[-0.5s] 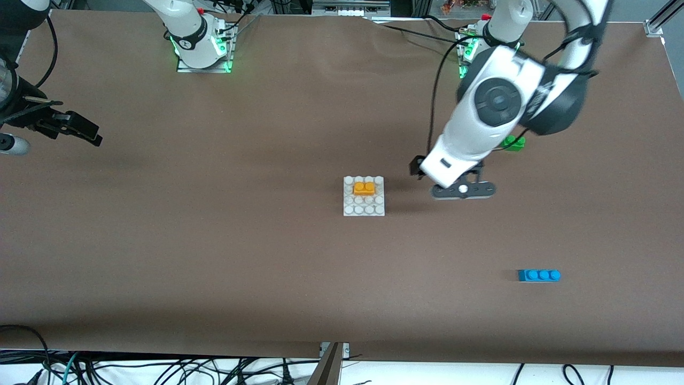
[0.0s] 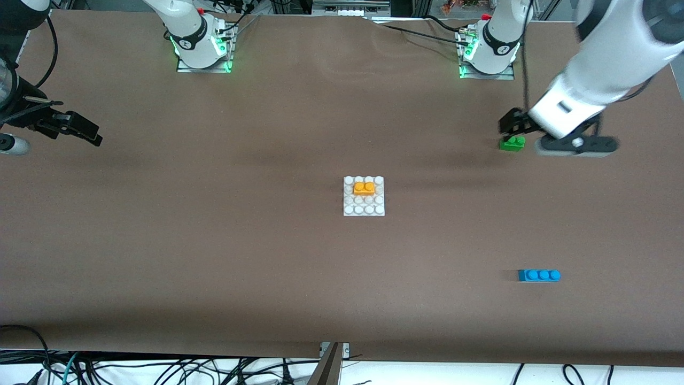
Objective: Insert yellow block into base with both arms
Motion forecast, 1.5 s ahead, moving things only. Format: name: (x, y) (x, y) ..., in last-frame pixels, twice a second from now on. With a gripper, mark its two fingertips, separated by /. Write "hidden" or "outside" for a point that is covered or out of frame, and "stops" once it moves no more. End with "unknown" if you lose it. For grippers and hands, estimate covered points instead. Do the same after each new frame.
robot's left gripper: (506, 137)/(548, 139) (555, 122)/(596, 124) (550, 122)/(591, 124) (550, 122)/(590, 122)

